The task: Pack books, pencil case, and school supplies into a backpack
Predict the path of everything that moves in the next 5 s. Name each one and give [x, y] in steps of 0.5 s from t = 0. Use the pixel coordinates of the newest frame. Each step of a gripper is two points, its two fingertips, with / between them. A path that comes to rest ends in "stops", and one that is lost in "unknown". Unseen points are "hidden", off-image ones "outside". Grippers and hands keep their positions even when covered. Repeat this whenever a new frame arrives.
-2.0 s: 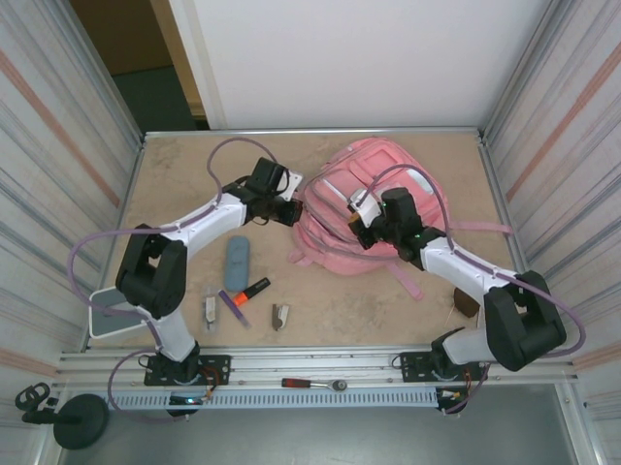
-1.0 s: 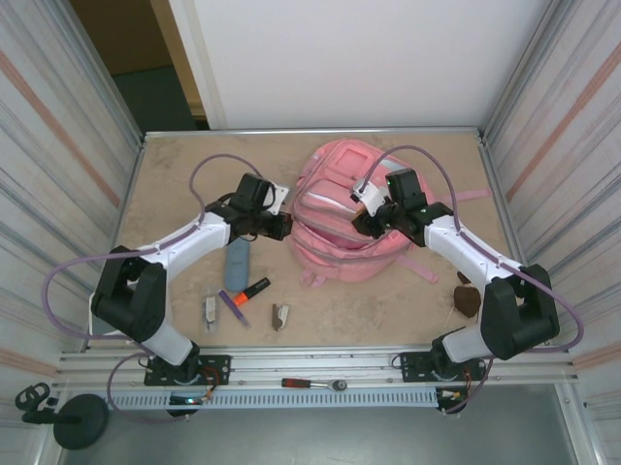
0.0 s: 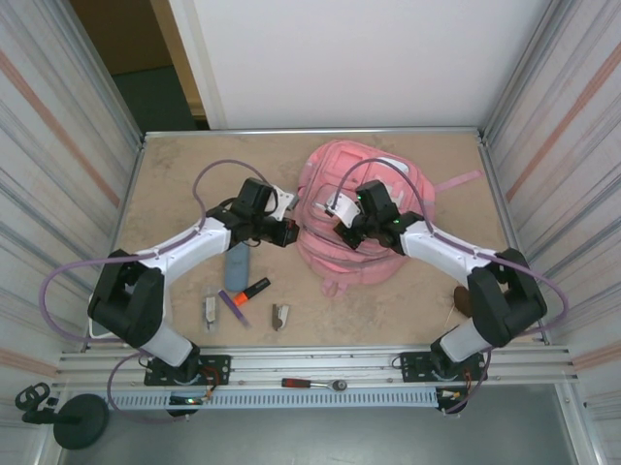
pink backpack: [363, 213] [361, 215] [360, 217] [362, 215] [362, 215] [364, 212] [367, 208] [368, 207] [368, 207] [373, 204] [376, 202]
blue pencil case: [237, 264] [237, 264] [237, 264] [237, 264] [248, 250] [282, 225] [333, 202] [352, 203] [368, 200] [379, 198] hidden
robot's left gripper: [297, 231]/[297, 232] [299, 201]/[299, 202] [269, 205]/[284, 206] [224, 244]/[251, 244] [232, 257]/[251, 257] [283, 205]/[302, 210] [328, 197]/[346, 194] [330, 207]/[352, 204] [349, 213]/[359, 213] [361, 205]/[375, 206] [265, 231]/[292, 234]
robot's right gripper: [336, 224]/[336, 224] [344, 222]/[344, 222] [348, 206]/[348, 205] [350, 189]/[351, 189] [350, 190]/[350, 190] [354, 178]/[355, 178] [359, 160]/[359, 160] [359, 163]/[359, 163] [358, 163]/[358, 163] [362, 161]/[362, 161] [363, 164]/[363, 164]

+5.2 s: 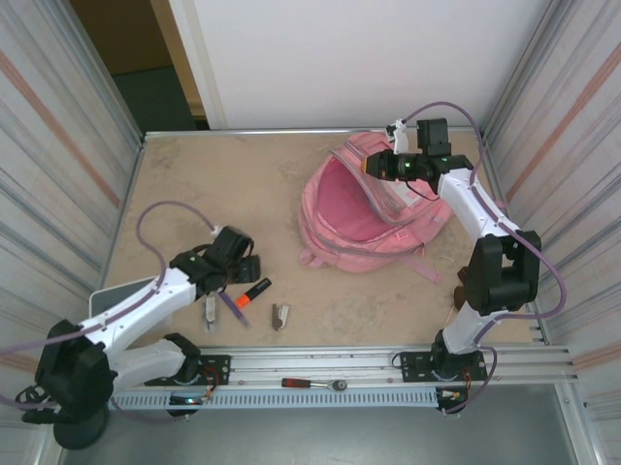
small white and clear tube: [210, 310] [210, 310] [210, 310] [213, 309] [266, 260] [319, 210] hidden hidden hidden hidden hidden
robot's left gripper: [223, 266]/[251, 264] [195, 302]/[220, 293] [195, 309]/[217, 301] [201, 308]/[222, 300] [204, 285]/[219, 279] [315, 206]/[328, 206] [346, 200]/[366, 196] [354, 202]/[364, 200] [358, 208]/[374, 207] [282, 205]/[302, 201] [310, 207]/[326, 201]
robot's right gripper: [363, 165]/[363, 165] [362, 169]/[362, 169] [363, 169]/[363, 169] [363, 170]/[363, 171] [363, 171]/[363, 171] [369, 164]/[370, 164] [371, 162]/[372, 162] [370, 162]/[371, 163] [371, 161]/[371, 161] [383, 194]/[396, 198] [411, 191]/[425, 202]

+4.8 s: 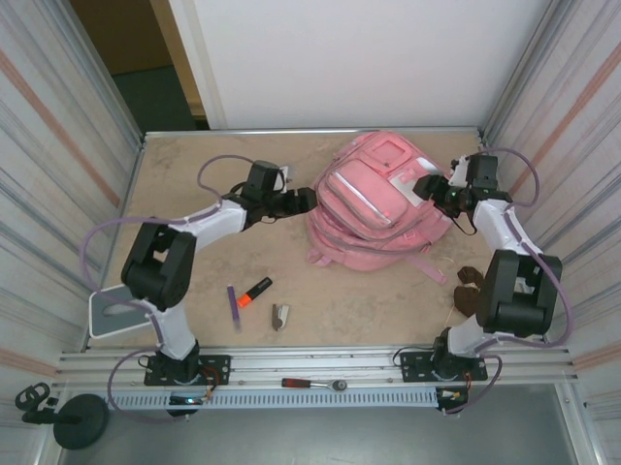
pink backpack: [379, 201] [366, 200] [355, 200] [347, 202] [338, 205] [337, 202] [337, 198] [338, 195] [341, 195] stops
robot's left gripper: [297, 204]/[316, 199] [328, 223]/[342, 219] [364, 269]/[380, 277] [279, 210]/[300, 213] [279, 211]/[295, 206] [328, 246]/[344, 251] [299, 216]/[313, 238] [306, 219]/[309, 234] [309, 221]/[310, 223] stops
robot's right gripper: [415, 187]/[430, 198] [401, 181]/[415, 191] [353, 162]/[368, 167] [364, 204]/[381, 206] [368, 237]/[384, 243] [395, 179]/[408, 188] [376, 199]/[394, 202] [362, 240]/[379, 242] [348, 240]/[364, 242] [340, 239]/[358, 239] [343, 233]/[357, 232]

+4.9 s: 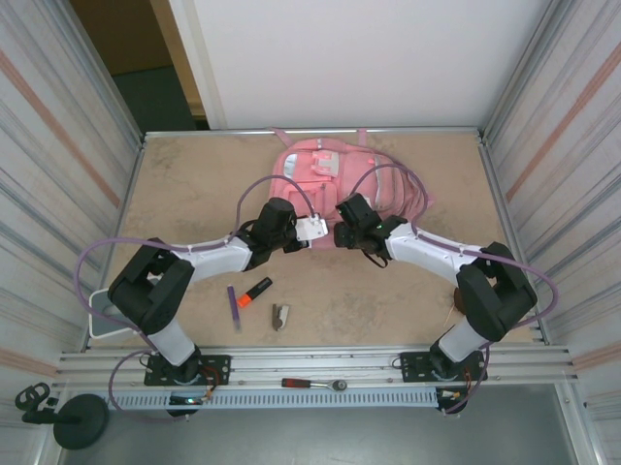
pink backpack: [345, 194] [345, 194] [345, 194] [345, 194] [346, 194] [343, 195] [340, 197] [337, 199] [331, 201] [324, 202] [318, 204]
robot's left gripper: [310, 222]/[310, 223] [310, 222]/[311, 223] [310, 222]/[311, 223] [310, 223]/[310, 224] [310, 223]/[310, 225] [307, 224]/[308, 225] [298, 214]/[303, 229] [342, 223]/[345, 241] [341, 229]/[341, 232] [317, 226]/[318, 230] [324, 229]/[329, 250]
robot's right gripper: [340, 233]/[356, 232] [346, 234]/[357, 233] [347, 232]/[355, 231] [347, 235]/[350, 234] [349, 236]/[350, 236] [381, 236]/[381, 237] [371, 240]/[371, 240] [358, 244]/[359, 244] [373, 240]/[373, 240] [367, 237]/[368, 237] [356, 242]/[357, 242]

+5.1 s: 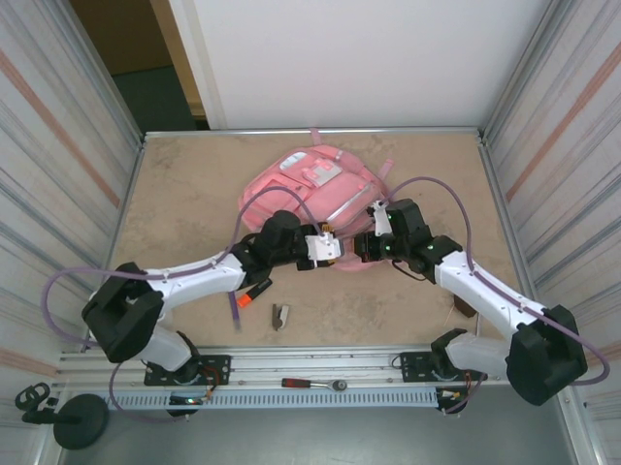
pink backpack: [317, 204] [318, 204] [313, 206] [312, 209] [311, 212] [310, 215] [313, 214] [315, 216] [318, 218] [323, 219] [323, 219]
robot's left gripper: [331, 230]/[335, 249] [334, 234]/[334, 236] [303, 229]/[304, 230] [307, 223]/[314, 244] [327, 232]/[328, 235] [304, 229]/[305, 232] [310, 225]/[317, 247] [332, 234]/[332, 236] [328, 242]/[328, 244] stops
robot's right gripper: [353, 243]/[353, 243] [359, 242]/[360, 242] [368, 233]/[368, 233] [356, 235]/[356, 235] [352, 240]/[353, 240] [367, 232]/[367, 232] [356, 234]/[356, 234] [356, 241]/[356, 241] [375, 225]/[375, 225] [393, 210]/[403, 213] [375, 213]/[385, 215]

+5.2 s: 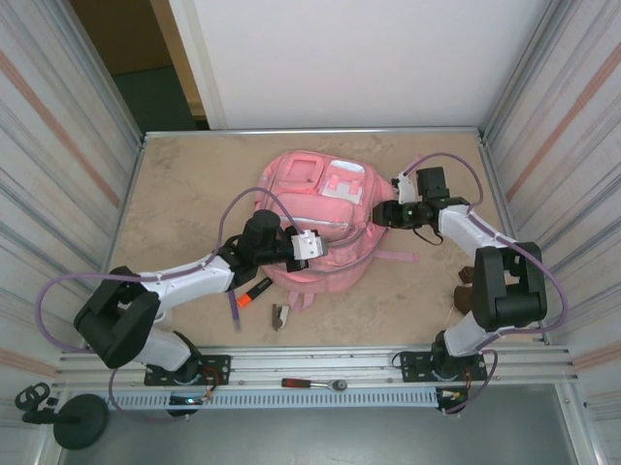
pink backpack: [323, 219] [322, 219] [319, 219] [323, 219] [351, 201] [337, 199] stops
robot's left gripper: [326, 243]/[327, 244] [326, 244]/[326, 246] [322, 243]/[322, 245] [326, 242]/[326, 243] [308, 205]/[313, 211] [251, 195]/[269, 199] [291, 210]/[317, 218] [296, 207]/[309, 212] [303, 211]/[305, 211] [304, 214]/[305, 215] [305, 220]/[306, 221]
robot's right gripper: [372, 215]/[382, 216] [367, 215]/[377, 217] [384, 203]/[395, 206] [389, 196]/[389, 196] [410, 217]/[410, 217] [363, 245]/[371, 247] [350, 232]/[363, 233] [350, 233]/[363, 234] [352, 232]/[365, 234] [360, 231]/[374, 234] [387, 213]/[397, 217]

